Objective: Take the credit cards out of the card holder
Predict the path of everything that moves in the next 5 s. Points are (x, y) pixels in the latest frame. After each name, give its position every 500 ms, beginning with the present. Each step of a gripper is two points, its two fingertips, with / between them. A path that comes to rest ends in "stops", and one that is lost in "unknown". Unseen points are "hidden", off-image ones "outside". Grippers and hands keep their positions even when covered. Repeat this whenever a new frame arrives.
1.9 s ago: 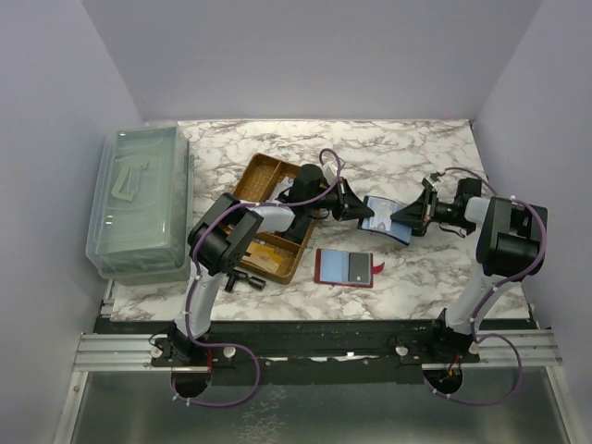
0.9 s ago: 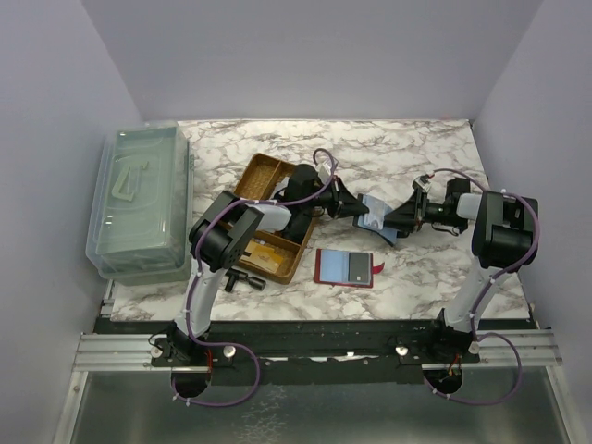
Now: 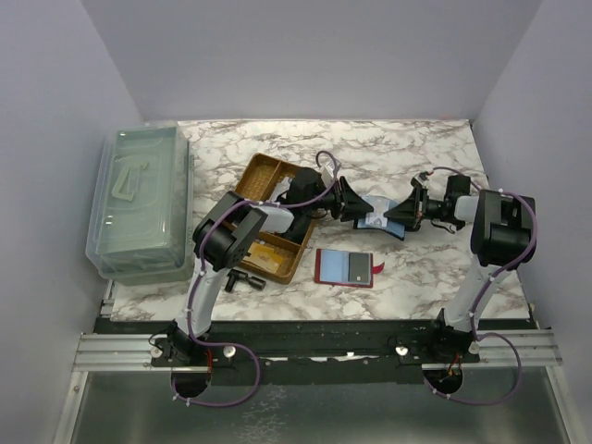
black card holder with blue sleeves: (381, 217) (380, 216) (380, 213) (379, 213) (378, 213) (367, 203) (371, 211) (380, 225) (376, 226) stops
silver credit card: (376, 215) (376, 213) (377, 209) (377, 209) (376, 210) (388, 204) (393, 205) (397, 203) (397, 203) (388, 206) (381, 208)
left gripper: (366, 216)/(374, 209) (358, 205)/(362, 197) (352, 215)/(360, 203) (357, 213)/(361, 206) (362, 211)/(363, 208) (354, 201)/(354, 198) (358, 208)/(358, 206) (364, 218)/(366, 215) (346, 211)/(359, 206) (359, 202)/(373, 193) (372, 209)/(383, 199)
right gripper: (383, 214)/(386, 217) (383, 214)/(385, 217) (384, 212)/(386, 215) (384, 213)/(386, 215) (385, 214)/(387, 216) (395, 211)/(396, 214) (400, 210)/(401, 213) (403, 209)/(404, 212) (403, 210)/(404, 213) (395, 212)/(396, 215) (389, 212)/(389, 215)

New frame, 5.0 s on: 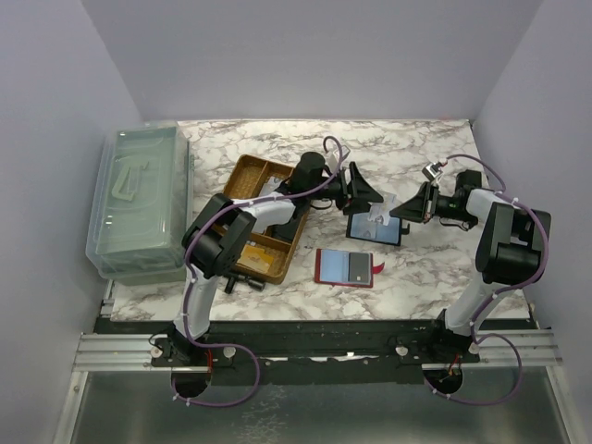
silver credit card: (381, 208) (374, 216) (296, 182) (273, 190) (272, 191) (271, 191) hidden hidden hidden hidden hidden
left gripper: (372, 209)/(383, 199) (373, 214)/(373, 212) (296, 182)/(297, 179) (265, 204)/(269, 202) (258, 210)/(263, 208) (251, 191)/(259, 188) (264, 189)/(276, 185) (292, 200)/(306, 195) (314, 210)/(330, 204) (323, 219)/(342, 212) (331, 225)/(349, 219)
right gripper: (388, 212)/(389, 215) (387, 211)/(388, 216) (388, 212)/(389, 216) (388, 214)/(389, 217) (387, 215)/(388, 219) (382, 209)/(380, 218) (380, 212)/(377, 224) (380, 221)/(377, 235) (380, 226)/(377, 240) (382, 223)/(378, 234) (382, 221)/(379, 229)

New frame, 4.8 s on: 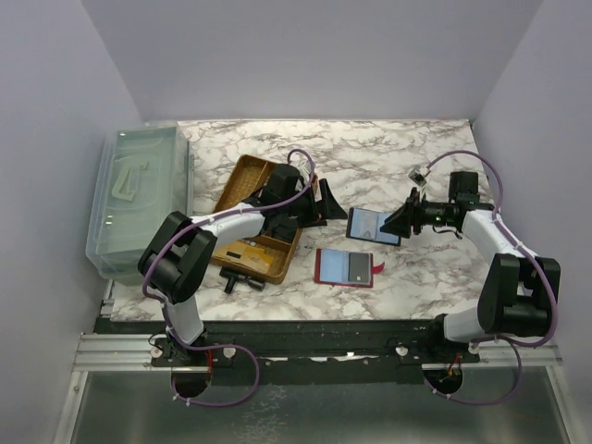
left gripper: (327, 224)/(348, 216) (336, 227)/(350, 222) (344, 230)/(351, 227) (350, 231)/(352, 229) (351, 229)/(354, 227) (352, 228)/(356, 226) (353, 228)/(357, 226) (356, 229)/(360, 227) (359, 231)/(362, 228) stops

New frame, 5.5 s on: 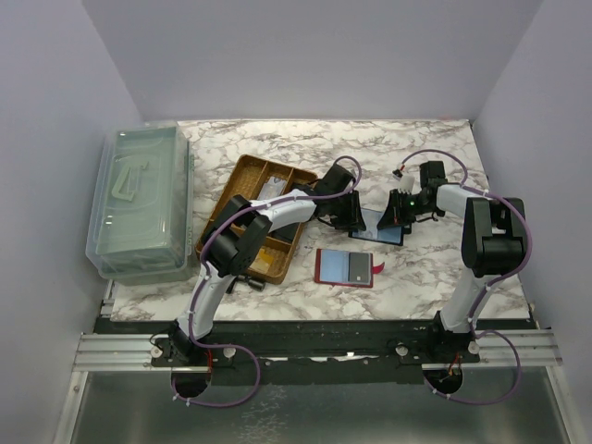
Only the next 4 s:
left gripper: (358, 232)/(366, 229) (362, 231)/(371, 229) (367, 230)/(376, 228) (354, 214)/(364, 208) (331, 194)/(342, 185) (282, 178)/(297, 166) (254, 168)/(272, 154) (251, 166)/(269, 152) (250, 165)/(267, 151)
right gripper: (376, 227)/(378, 230) (378, 225)/(381, 228) (380, 223)/(384, 226) (397, 214)/(410, 221) (416, 203)/(438, 215) (433, 194)/(455, 209) (442, 186)/(465, 204) (444, 179)/(468, 197) (445, 176)/(469, 194)

